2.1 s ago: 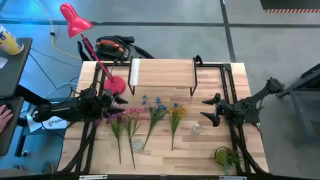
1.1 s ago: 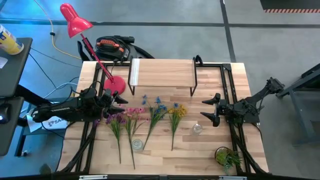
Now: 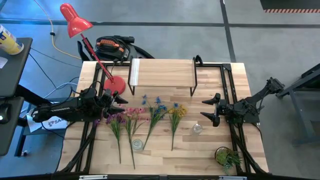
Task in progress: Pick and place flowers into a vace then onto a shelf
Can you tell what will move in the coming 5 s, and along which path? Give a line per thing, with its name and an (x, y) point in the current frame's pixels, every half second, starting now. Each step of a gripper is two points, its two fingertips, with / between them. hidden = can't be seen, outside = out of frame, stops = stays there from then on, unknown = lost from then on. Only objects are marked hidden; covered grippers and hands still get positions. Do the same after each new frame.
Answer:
robot's left gripper: (128, 103)/(125, 110) (128, 103)/(125, 110) (128, 97)/(126, 104) (121, 80)/(121, 82) (121, 80)/(119, 80) (121, 79)/(118, 78) (121, 80)/(119, 79) (123, 82)/(121, 82) (124, 86)/(124, 85) stops
robot's right gripper: (200, 112)/(201, 102) (200, 112)/(201, 102) (200, 112)/(201, 103) (207, 93)/(207, 92) (214, 83)/(213, 84) (217, 78)/(217, 80) (204, 88)/(205, 87) (193, 98)/(200, 94) (191, 99)/(198, 96) (189, 100)/(196, 97) (188, 105)/(195, 101)

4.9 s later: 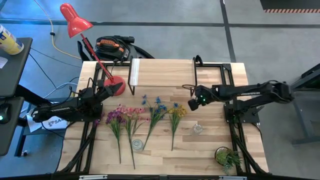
clear glass vase: (197, 129) (197, 129) (197, 129) (196, 129) (194, 128) (190, 126) (186, 124) (184, 123) (184, 123) stops
robot's left gripper: (123, 84)/(123, 83) (124, 86)/(124, 85) (124, 86)/(125, 86) (124, 87)/(125, 86) (125, 88)/(125, 86) (124, 84)/(123, 84) (136, 89)/(140, 92) (142, 91)/(144, 93) (142, 88)/(146, 93) (145, 88)/(150, 95) (145, 89)/(149, 96)
robot's right gripper: (188, 105)/(196, 101) (197, 112)/(202, 106) (210, 125)/(210, 116) (200, 131)/(200, 122) (188, 130)/(190, 122) (188, 134)/(190, 126) (194, 140)/(197, 133) (186, 132)/(191, 125) (186, 130)/(189, 121) (181, 129)/(186, 117) (175, 129)/(180, 118)

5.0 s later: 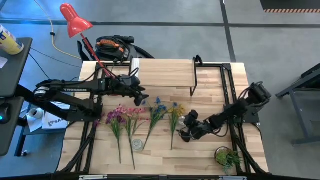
clear glass vase: (182, 121) (183, 118) (188, 124) (193, 130) (198, 136) (198, 136) (198, 136) (197, 134) (196, 134) (190, 134) (186, 129)
yellow flower bunch: (174, 120) (174, 119) (174, 119) (174, 119) (174, 119) (175, 119) (175, 118) (180, 112) (193, 104) (203, 94) (200, 94)
robot's left gripper: (145, 89)/(149, 96) (145, 90)/(148, 95) (151, 103)/(152, 107) (164, 112)/(168, 116) (169, 123)/(177, 127) (167, 123)/(176, 126) (167, 120)/(173, 122) (177, 118)/(178, 118) (187, 103)/(188, 104) (195, 98)/(195, 99) (191, 100)/(192, 101)
robot's right gripper: (175, 129)/(180, 118) (176, 122)/(181, 117) (178, 126)/(183, 120) (187, 136)/(190, 129) (192, 141)/(195, 133) (192, 140)/(194, 132) (193, 139)/(195, 132) (192, 139)/(195, 131) (191, 137)/(194, 129) (188, 139)/(189, 131) (183, 137)/(184, 129)

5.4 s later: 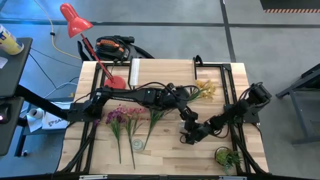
yellow flower bunch: (197, 94) (195, 94) (194, 93) (198, 93) (209, 91) (212, 88) (198, 90) (188, 98) (191, 103) (193, 108) (191, 114)
robot's left gripper: (186, 98)/(187, 99) (185, 97)/(186, 98) (185, 97)/(186, 98) (185, 94)/(186, 95) (190, 94)/(191, 95) (204, 95)/(205, 96) (187, 94)/(187, 95) (186, 103)/(185, 104) (189, 107)/(189, 109) (187, 113)/(188, 115) (186, 117)/(186, 120)
robot's right gripper: (180, 132)/(182, 122) (181, 130)/(185, 120) (184, 127)/(189, 119) (180, 124)/(186, 116) (178, 121)/(184, 113) (179, 124)/(184, 118) (180, 127)/(184, 120) stops

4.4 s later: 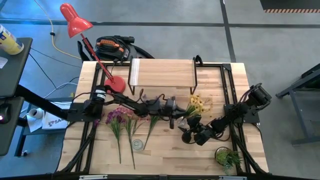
yellow flower bunch: (193, 107) (191, 113) (190, 116) (191, 115) (192, 114) (192, 114) (194, 113) (194, 106) stops
blue flower bunch: (154, 118) (154, 118) (155, 118) (155, 118) (156, 114) (157, 111) (163, 105) (182, 91) (186, 71) (189, 71) (183, 81)
robot's left gripper: (188, 112)/(188, 113) (186, 117)/(186, 120) (175, 111)/(177, 117) (151, 116)/(157, 120) (149, 125)/(156, 130) (150, 119)/(154, 122) (160, 113)/(161, 114) (176, 99)/(177, 100) (181, 81)/(183, 81) (187, 84)/(188, 85) (186, 93)/(186, 94)
robot's right gripper: (179, 128)/(183, 121) (179, 128)/(183, 121) (179, 128)/(183, 121) (179, 128)/(183, 121) (179, 127)/(183, 120) (179, 127)/(184, 120) (182, 127)/(186, 120) (184, 128)/(188, 121) stops

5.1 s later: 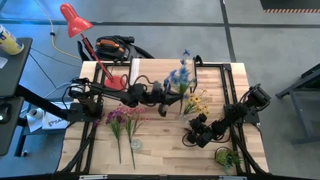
yellow flower bunch: (193, 105) (193, 105) (193, 106) (194, 106) (193, 107) (193, 107) (193, 108) (192, 108) (190, 106) (187, 104) (186, 102)
blue flower bunch: (181, 83) (179, 96) (182, 101) (182, 99) (182, 98) (182, 104) (183, 112) (184, 115) (186, 114) (188, 112) (192, 111)
robot's left gripper: (183, 96)/(183, 97) (182, 107)/(182, 109) (187, 107)/(187, 108) (187, 104)/(186, 105) (187, 104)/(186, 105) (185, 109)/(185, 111) (186, 115)/(185, 117) (186, 116)/(185, 118) (187, 116)/(186, 117) (188, 113)/(187, 114) (190, 109)/(189, 111)

